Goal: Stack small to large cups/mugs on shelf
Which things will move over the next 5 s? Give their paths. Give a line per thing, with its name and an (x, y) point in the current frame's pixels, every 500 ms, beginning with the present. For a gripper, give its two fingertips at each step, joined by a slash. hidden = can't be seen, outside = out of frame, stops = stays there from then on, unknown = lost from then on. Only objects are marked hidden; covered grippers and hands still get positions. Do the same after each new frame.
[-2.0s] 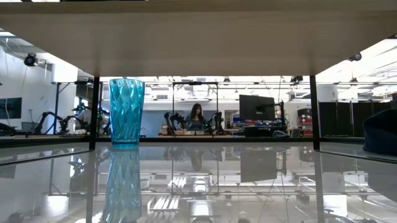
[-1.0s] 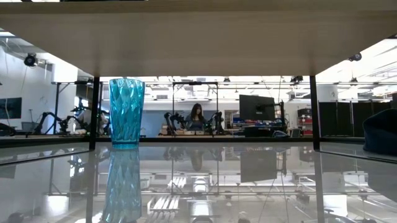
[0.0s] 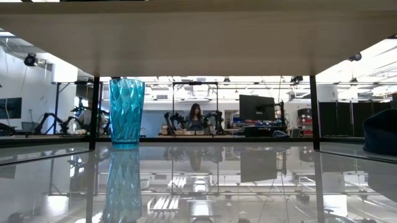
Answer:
blue textured plastic cup: (127, 113) (129, 113) (129, 113) (129, 113) (129, 113) (129, 113) (128, 111) (168, 50) (199, 62) (208, 85) (212, 105)
left gripper: (116, 79)/(124, 74) (122, 79)/(128, 74) (121, 80)/(127, 75) (120, 81)/(126, 76) (123, 81)/(128, 78) (127, 94)/(130, 92) (123, 92)/(127, 90) (158, 32)/(161, 30) (187, 46)/(190, 45) (196, 71)/(199, 69) (200, 92)/(203, 91)

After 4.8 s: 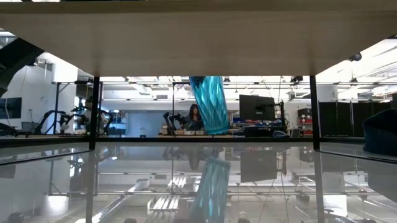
blue textured plastic cup: (210, 101) (215, 111) (219, 112) (222, 114) (222, 114) (222, 115) (222, 115) (222, 115) (225, 114) (239, 79) hidden
left gripper: (197, 87)/(200, 86) (204, 99)/(207, 98) (207, 97)/(211, 95) (210, 94)/(214, 93) outside outside outside outside outside outside outside
right gripper: outside outside outside outside outside outside (232, 79)/(244, 85) (230, 95)/(241, 100) (231, 98)/(236, 98) (247, 63)/(250, 64) outside

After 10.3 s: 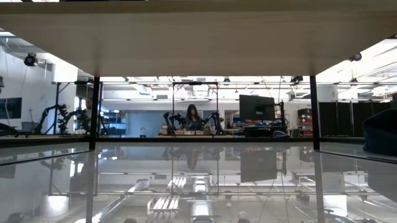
left gripper: outside outside outside outside outside outside (113, 57)/(113, 63) (111, 73)/(111, 79) (111, 92)/(111, 98) stops
right gripper: outside outside outside outside outside outside outside (303, 56)/(303, 62) (300, 64)/(300, 70) stops

